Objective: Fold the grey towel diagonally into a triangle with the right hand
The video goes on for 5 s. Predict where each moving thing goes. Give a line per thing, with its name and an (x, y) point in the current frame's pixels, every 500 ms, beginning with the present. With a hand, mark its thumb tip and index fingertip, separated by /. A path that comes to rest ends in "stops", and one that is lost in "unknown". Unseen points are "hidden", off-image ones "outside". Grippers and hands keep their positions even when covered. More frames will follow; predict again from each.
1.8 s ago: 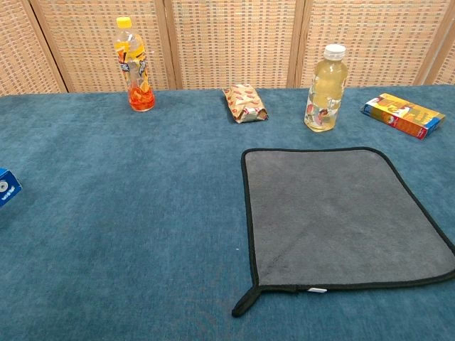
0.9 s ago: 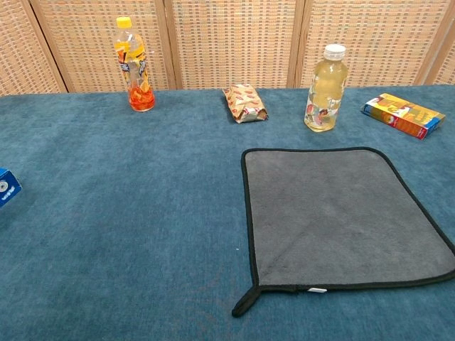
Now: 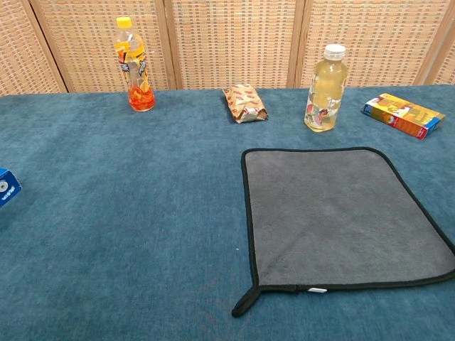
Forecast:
grey towel with green underside: (339, 220) (339, 220) (339, 220) (339, 220) (339, 220) (338, 220) (337, 219) (336, 219) (333, 218) (325, 215) (316, 211)
right robot hand: outside (454, 274)/(437, 193) (454, 285)/(417, 204) (450, 284)/(411, 204) (441, 282)/(403, 204) (440, 268)/(420, 227) (439, 257)/(437, 246) (439, 257)/(443, 247) (426, 247)/(431, 237) (397, 215)/(403, 206) (361, 181)/(368, 174)

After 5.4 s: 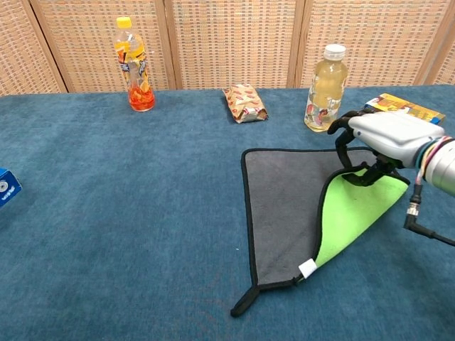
grey towel with green underside: (314, 207) (309, 204) (304, 201) (300, 198) (298, 195) (296, 194) stops
right robot hand: (343, 176)/(349, 169) (320, 166)/(325, 158) (302, 161)/(307, 153) (288, 158)/(293, 151) (281, 156)/(286, 150) (277, 155)/(282, 148) (275, 154)/(280, 148) (272, 153)/(277, 147) (269, 153)/(274, 147) (266, 154)/(271, 147) (269, 156)/(262, 131)

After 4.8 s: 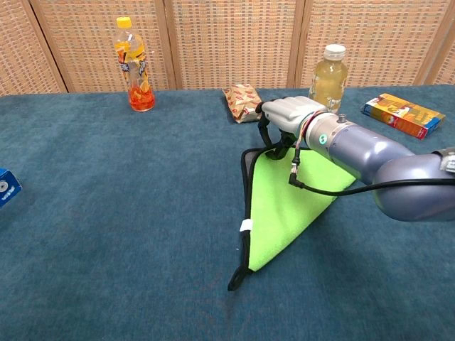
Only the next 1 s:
right robot hand: (266, 154)/(270, 146) (273, 160)/(250, 107) (300, 147)/(274, 88)

